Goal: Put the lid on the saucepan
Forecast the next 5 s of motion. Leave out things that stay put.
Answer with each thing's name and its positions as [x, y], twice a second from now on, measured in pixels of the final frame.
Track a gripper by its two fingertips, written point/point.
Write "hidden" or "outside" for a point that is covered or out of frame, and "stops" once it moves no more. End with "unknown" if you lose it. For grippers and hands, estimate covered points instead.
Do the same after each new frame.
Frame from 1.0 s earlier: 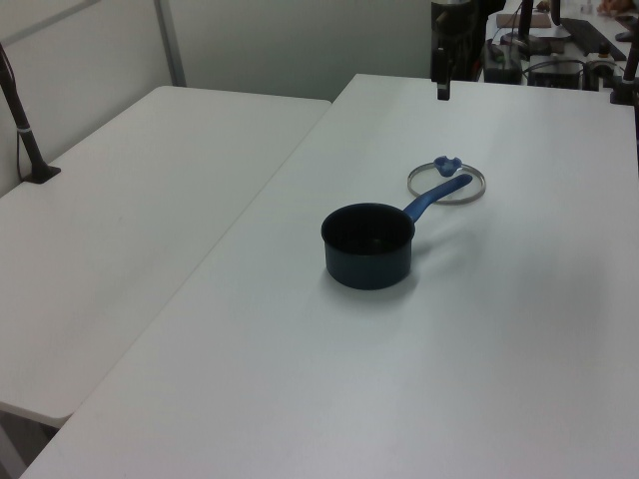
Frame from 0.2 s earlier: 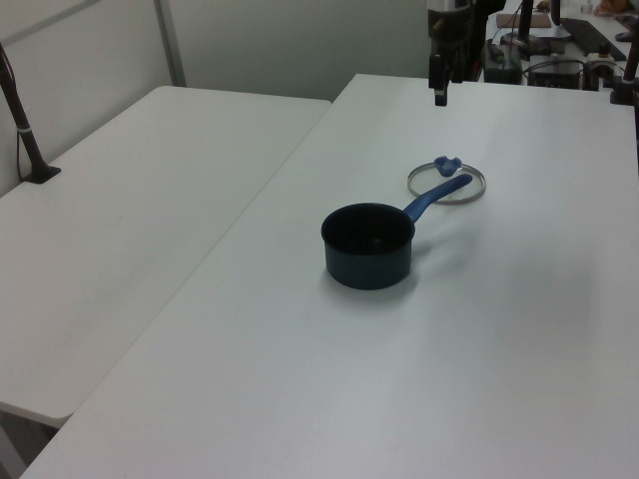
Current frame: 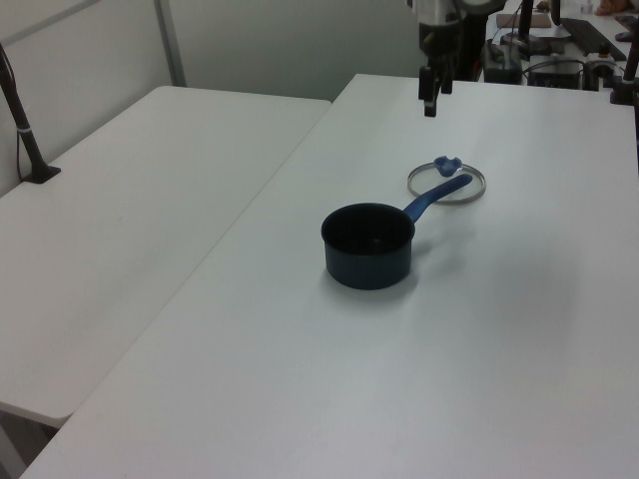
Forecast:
glass lid with blue knob: [446, 182] [446, 182] [446, 182] [446, 181] [443, 173] [428, 148] [402, 172] [387, 209] [378, 218] [372, 225] [367, 227]
gripper: [446, 95]/[431, 116] [446, 126]/[436, 146] [454, 145]/[446, 165] [449, 160]/[443, 174] [445, 153]/[440, 166] [434, 123]/[428, 136] [404, 149]/[398, 163] [388, 183]/[382, 200] [380, 191]/[373, 208] [374, 198]/[367, 215] [370, 200]/[362, 217]

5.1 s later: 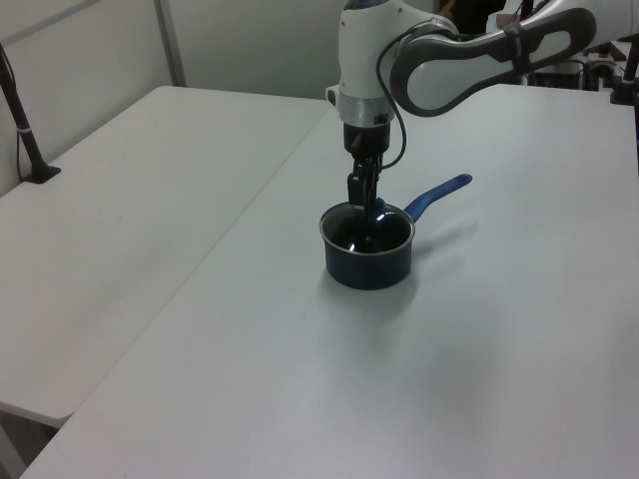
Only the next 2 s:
gripper: [369, 201]/[361, 218] [369, 203]/[360, 220] [367, 201]/[358, 219] [372, 189]/[358, 215] [404, 143]/[391, 169]

